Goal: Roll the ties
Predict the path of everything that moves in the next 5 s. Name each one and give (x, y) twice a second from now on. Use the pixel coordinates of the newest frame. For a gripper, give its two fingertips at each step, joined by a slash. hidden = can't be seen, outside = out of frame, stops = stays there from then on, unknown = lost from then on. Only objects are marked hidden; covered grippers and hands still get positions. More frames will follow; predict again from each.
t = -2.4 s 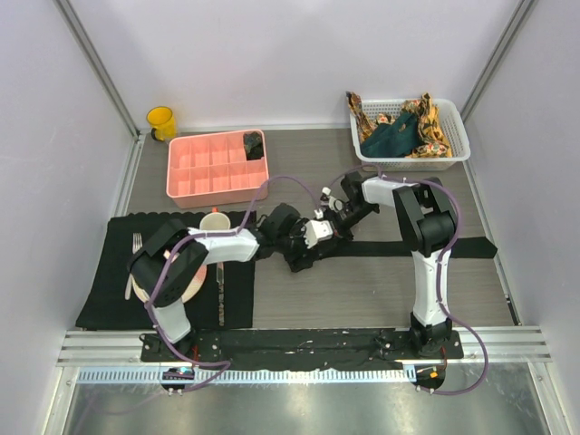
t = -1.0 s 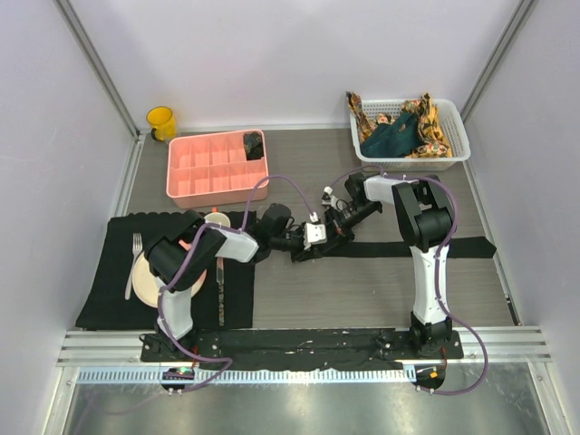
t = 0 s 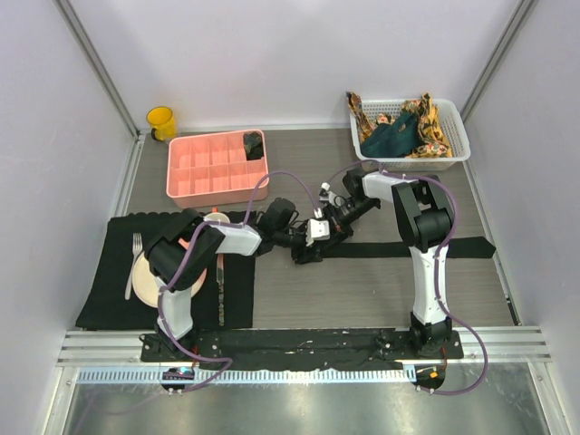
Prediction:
robot's right gripper: (320, 249)/(320, 249) (321, 250)/(321, 250) (323, 251)/(323, 251) (323, 250)/(323, 250) (322, 249)/(323, 250) (321, 239)/(327, 242) (320, 248)/(320, 248) (331, 249)/(331, 249) (331, 249)/(331, 249) (329, 236)/(336, 240) (326, 249)/(326, 249)

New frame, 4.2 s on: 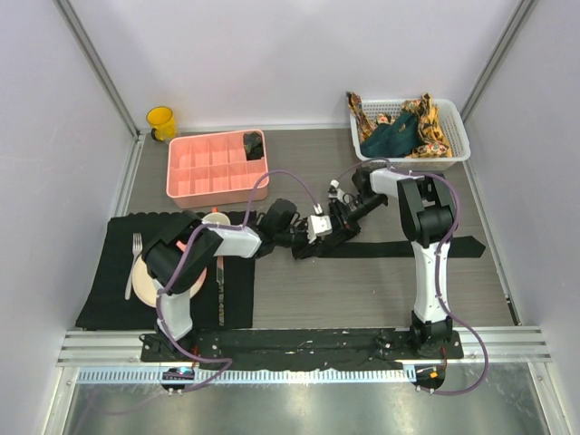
robot's left gripper: (319, 246)/(321, 253) (320, 246)/(322, 254) (318, 240)/(321, 259) (324, 241)/(327, 264) (321, 236)/(323, 260) (330, 233)/(328, 258) (326, 246)/(325, 254) (324, 249)/(323, 257) (324, 248)/(325, 256) (318, 242)/(321, 264) (325, 229)/(327, 254)
robot's right gripper: (326, 243)/(330, 245) (324, 246)/(330, 250) (333, 252)/(333, 252) (333, 250)/(333, 250) (334, 251)/(334, 251) (334, 251)/(334, 251) (333, 250)/(333, 250) (332, 244)/(336, 248) (327, 248)/(329, 250) (335, 253)/(335, 253) (336, 252)/(336, 252)

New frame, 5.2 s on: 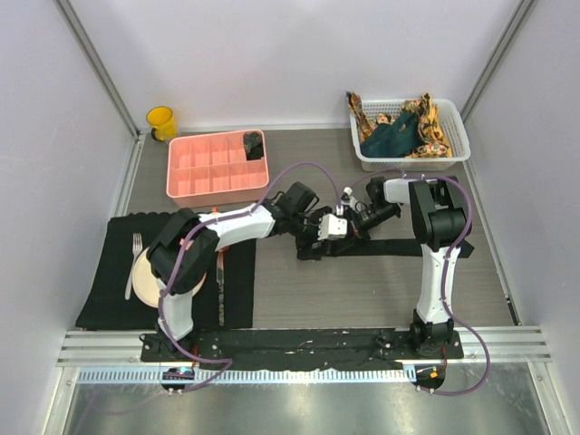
robot's left gripper: (323, 233)/(322, 259) (330, 243)/(327, 261) (324, 249)/(324, 254) (323, 248)/(324, 253) (320, 246)/(321, 252) (318, 244)/(318, 250) stops
robot's right gripper: (337, 252)/(337, 252) (336, 251)/(336, 251) (335, 247)/(339, 251) (332, 244)/(336, 247) (344, 244)/(347, 246) (344, 246)/(347, 247) (333, 242)/(338, 246) (324, 244)/(329, 248) (323, 238)/(328, 241) (323, 243)/(323, 243) (330, 246)/(330, 246)

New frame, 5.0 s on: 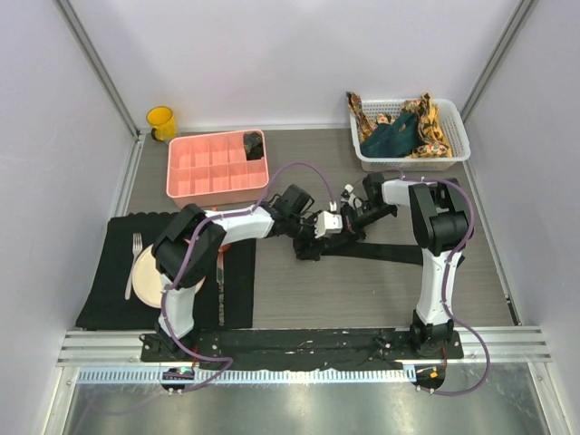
robot's left gripper: (319, 241)/(320, 259) (324, 240)/(326, 257) (324, 245)/(325, 255) (317, 249)/(318, 259) (317, 249)/(318, 259) (317, 249)/(318, 259) (318, 250)/(319, 259) (319, 252)/(319, 261) (319, 251)/(320, 261) (319, 245)/(321, 265) (314, 222)/(323, 251)
robot's right gripper: (330, 246)/(330, 246) (334, 248)/(334, 248) (331, 248)/(331, 248) (327, 247)/(332, 250) (321, 246)/(326, 249) (325, 252)/(325, 252) (324, 242)/(329, 244) (323, 247)/(330, 249) (323, 251)/(330, 253) (328, 256)/(328, 256) (335, 259)/(335, 259)

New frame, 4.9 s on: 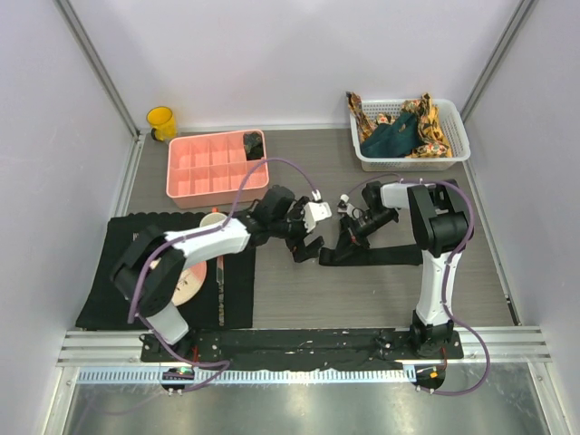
robot's left gripper: (310, 227)/(320, 255) (324, 240)/(326, 267) (330, 252)/(330, 264) (328, 251)/(329, 261) (328, 250)/(329, 260) (322, 245)/(327, 265) (330, 252)/(331, 260) (326, 249)/(327, 258) (324, 248)/(326, 257) (324, 245)/(326, 261) (324, 242)/(329, 264)
robot's right gripper: (335, 260)/(335, 260) (335, 258)/(335, 258) (334, 257)/(334, 257) (334, 247)/(340, 251) (337, 257)/(339, 257) (339, 258)/(339, 258) (338, 256)/(338, 256) (333, 240)/(338, 243) (328, 247)/(334, 249) (332, 249)/(332, 249) (340, 253)/(340, 253)

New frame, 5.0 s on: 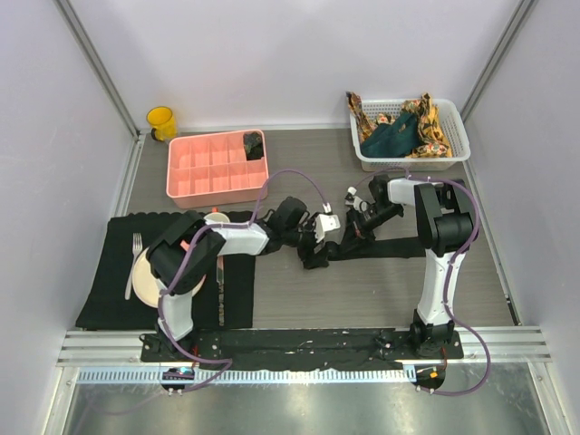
black tie: (380, 249) (378, 250) (377, 251) (375, 252) (376, 251) (377, 249) (376, 251) (372, 259) (369, 263) stops
robot's left gripper: (324, 242)/(329, 264) (336, 245)/(339, 259) (329, 249)/(330, 259) (326, 250)/(327, 260) (325, 247)/(327, 265) (330, 242)/(335, 265) (340, 250)/(341, 257) (328, 256)/(329, 264) (323, 253)/(325, 261) stops
robot's right gripper: (340, 253)/(340, 253) (339, 253)/(339, 253) (335, 247)/(340, 250) (327, 251)/(331, 253) (333, 254)/(333, 254) (343, 255)/(343, 255) (342, 254)/(342, 254) (349, 252)/(351, 252) (350, 254)/(352, 255) (325, 246)/(330, 249) (321, 252)/(326, 257)

